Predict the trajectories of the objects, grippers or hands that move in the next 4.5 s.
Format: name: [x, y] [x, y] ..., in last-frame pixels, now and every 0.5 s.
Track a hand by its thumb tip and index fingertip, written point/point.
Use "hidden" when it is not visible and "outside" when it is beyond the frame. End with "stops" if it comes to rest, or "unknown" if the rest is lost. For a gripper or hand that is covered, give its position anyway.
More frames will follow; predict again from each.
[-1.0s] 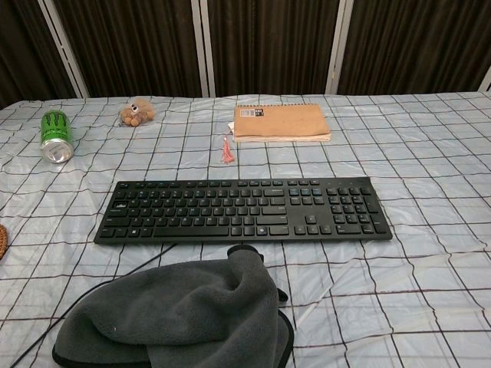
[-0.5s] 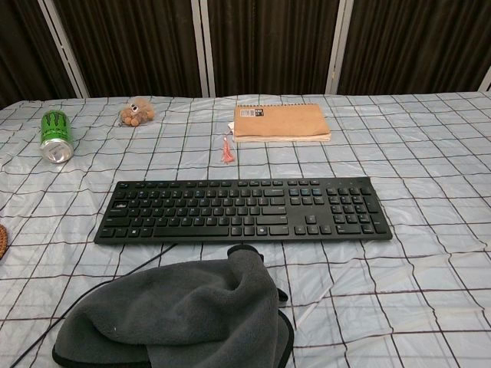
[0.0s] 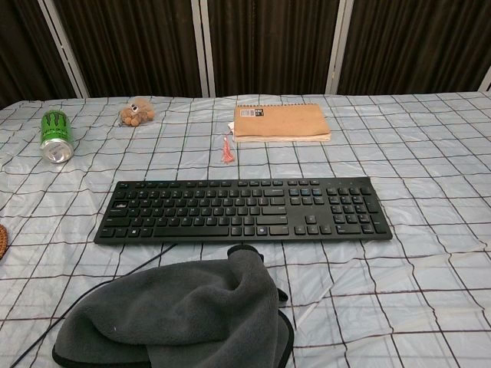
left robot hand: outside outside [43, 151]/[83, 137] [91, 179]/[125, 168] [109, 187]/[139, 177] [113, 191]/[142, 181] [115, 195]/[143, 186] [115, 197]/[143, 187] [117, 172]/[147, 163] [37, 173]/[78, 79]

